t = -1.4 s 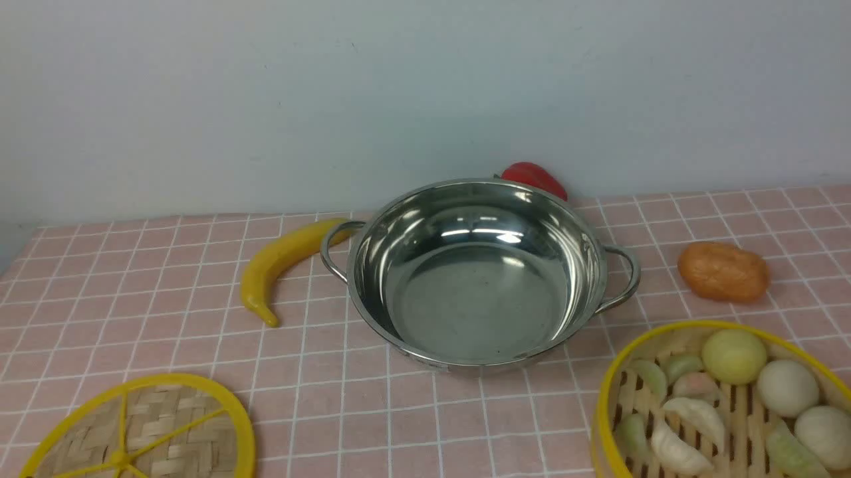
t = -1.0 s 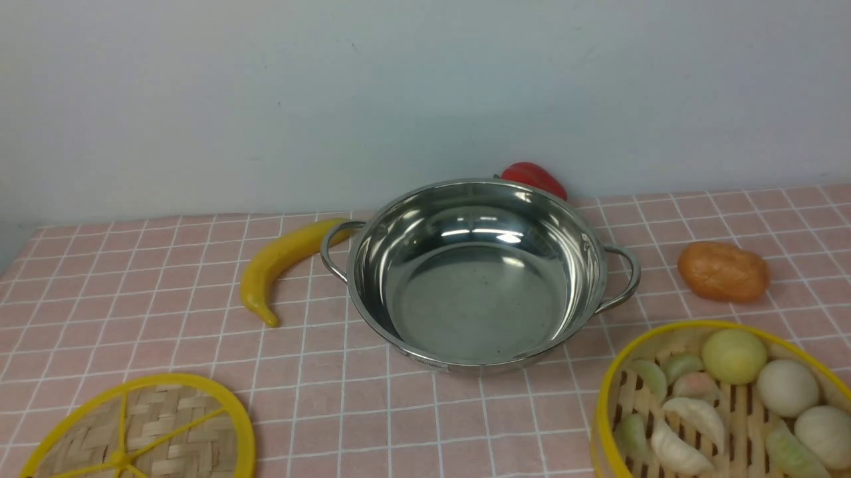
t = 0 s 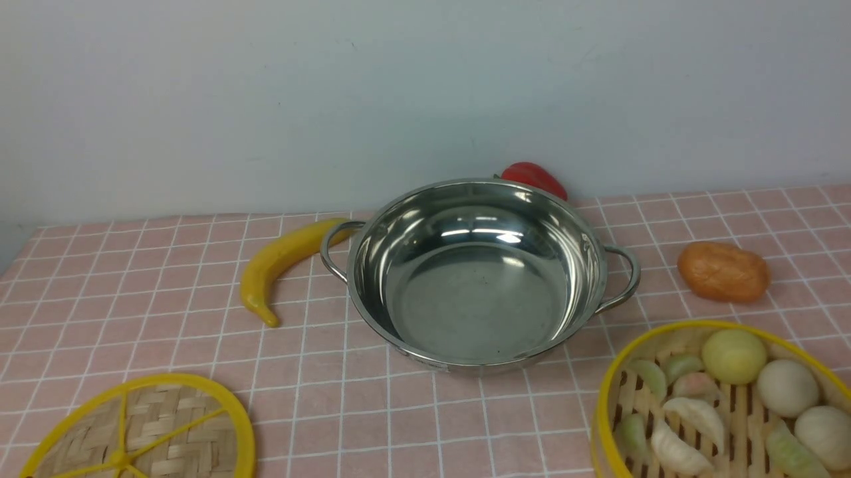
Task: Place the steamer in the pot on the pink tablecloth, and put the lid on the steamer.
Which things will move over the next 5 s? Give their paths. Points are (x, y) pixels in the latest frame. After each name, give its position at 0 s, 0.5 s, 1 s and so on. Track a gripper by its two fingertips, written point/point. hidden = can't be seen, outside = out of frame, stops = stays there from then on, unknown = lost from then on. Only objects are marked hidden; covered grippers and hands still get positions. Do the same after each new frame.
bamboo steamer with buns and dumplings: (737, 428) (737, 428) (737, 428) (737, 428) (737, 428) (737, 428) (737, 428) (742, 423) (751, 415) (633, 326) (484, 216)
robot's right gripper: outside outside outside outside outside outside outside outside outside (612, 359)/(616, 349) (464, 294)/(466, 285)

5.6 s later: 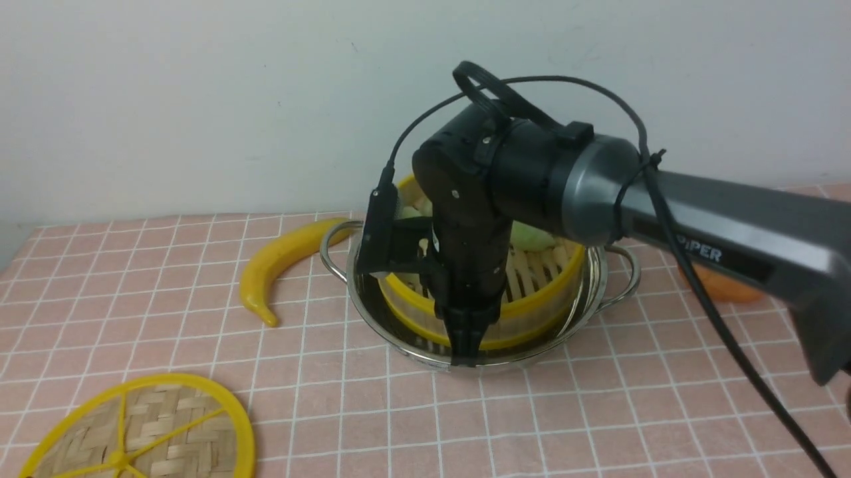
bamboo steamer with buns and dumplings: (481, 258) (479, 270) (478, 275) stops
robot's right gripper: (463, 323)/(464, 315) (458, 343)/(460, 335) (458, 344)/(461, 331) (424, 340)/(437, 304) (395, 144)/(395, 143) (356, 82)/(357, 81) (493, 210)/(495, 208) (837, 324)/(845, 322) outside outside outside

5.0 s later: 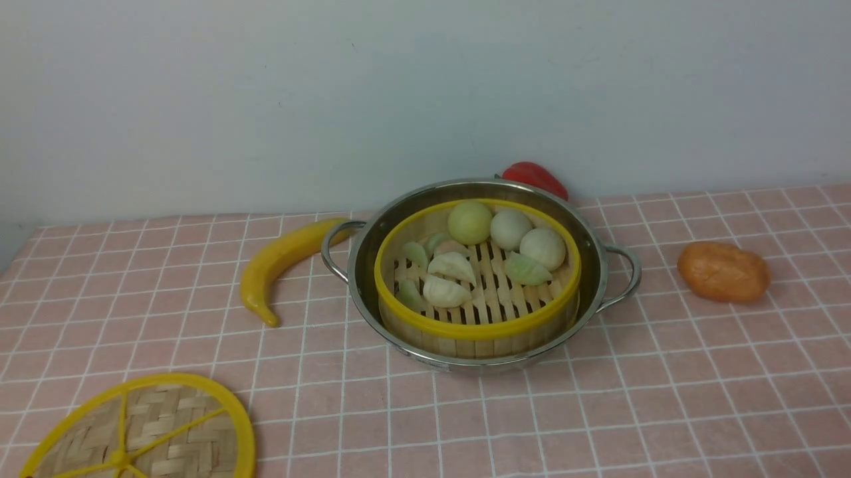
yellow-rimmed woven bamboo lid: (129, 463) (129, 463) (129, 463) (129, 463) (129, 463) (129, 463) (129, 463) (135, 459) (137, 458) (137, 458) (129, 413)
robot's left gripper: outside outside outside/(26, 422) (25, 464)/(66, 458) (39, 443)/(80, 437) (98, 457)/(132, 454) (79, 454)/(113, 447) (116, 447)/(148, 439) (114, 451)/(146, 443) (123, 454)/(139, 450) (115, 409)/(131, 406)

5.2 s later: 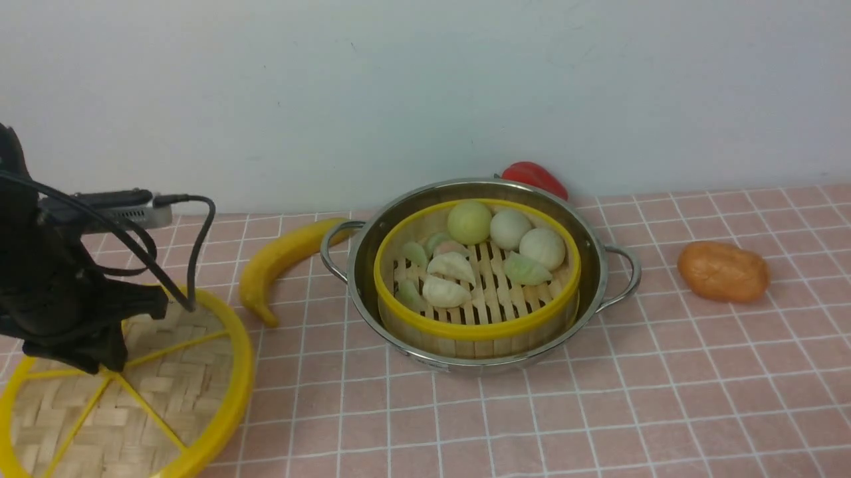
yellow-rimmed woven bamboo lid: (125, 390) (177, 230) (363, 174) (432, 226) (449, 214) (453, 231) (461, 241) (469, 251) (476, 262) stops
robot's left gripper: (99, 363)/(116, 361) (142, 197)/(158, 199) (337, 132)/(347, 142) (425, 186)/(429, 199) (441, 185)/(444, 198) (456, 192)/(459, 205) (470, 198)/(472, 211) (476, 217)/(478, 229) (480, 215)/(481, 227) (480, 199)/(484, 229) (483, 190)/(490, 239)

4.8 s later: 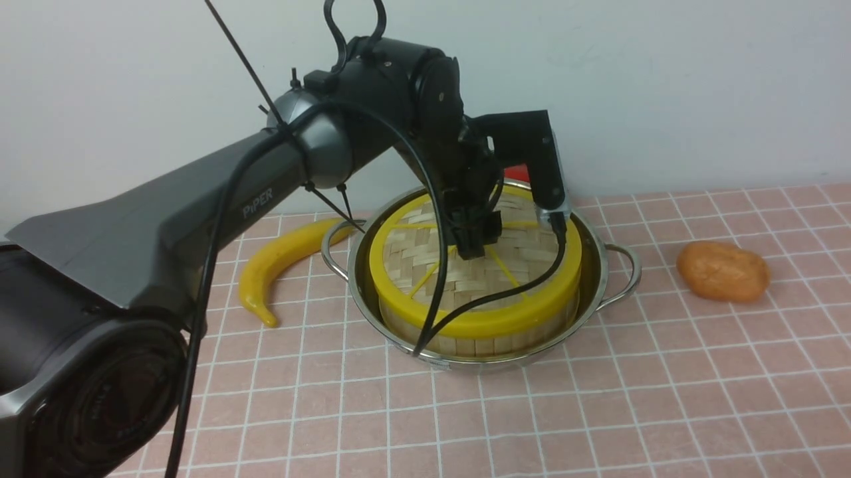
robot's left gripper: (482, 190)/(490, 240) (492, 180)/(499, 216) (464, 176)/(476, 206) (454, 189)/(467, 218) (461, 190)/(473, 219) (450, 167)/(468, 194) (462, 182)/(488, 210) (465, 198)/(494, 231) (466, 208)/(486, 232) (473, 216)/(480, 224) (446, 194)/(484, 237)

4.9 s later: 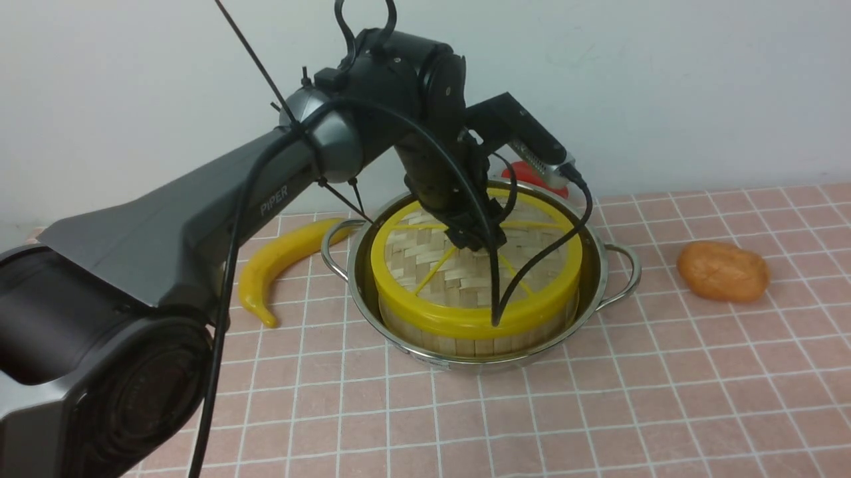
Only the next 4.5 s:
robot's left gripper: (454, 210)/(482, 243) (414, 95)/(460, 129) outside outside (27, 267)/(33, 267) (4, 469)/(17, 468) outside stops

